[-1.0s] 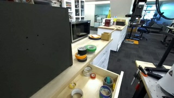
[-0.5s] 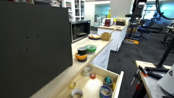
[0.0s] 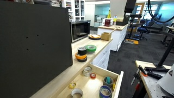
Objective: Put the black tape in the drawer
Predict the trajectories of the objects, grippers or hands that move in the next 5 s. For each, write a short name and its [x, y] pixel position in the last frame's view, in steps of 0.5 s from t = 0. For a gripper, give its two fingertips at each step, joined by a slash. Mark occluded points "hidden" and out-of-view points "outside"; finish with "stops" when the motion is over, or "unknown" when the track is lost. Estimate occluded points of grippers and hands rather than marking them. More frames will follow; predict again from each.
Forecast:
black robot gripper: [125, 24]/[125, 22] [108, 35]/[110, 32] [94, 44]/[97, 40] [91, 45]/[94, 41] [90, 46]/[93, 42] [87, 48]/[90, 43] [84, 50]/[87, 45] [83, 52]/[84, 47] [82, 53]/[84, 48] [83, 52]/[84, 49] [83, 51]/[83, 49]

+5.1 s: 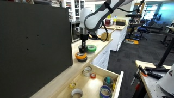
black tape roll: [83, 49] [84, 43] [90, 47] [96, 54] [101, 61] [99, 69] [95, 75] [91, 81] [89, 83] stops
black robot gripper: [83, 51]/[83, 50] [84, 45]/[84, 44] [90, 49]/[90, 48] [97, 57]/[97, 55] [102, 64]/[102, 62] [101, 72]/[101, 71] [97, 78]/[97, 77] [92, 84]/[92, 83] [87, 85]/[88, 81] [86, 79]/[87, 71] [89, 69]/[90, 61]

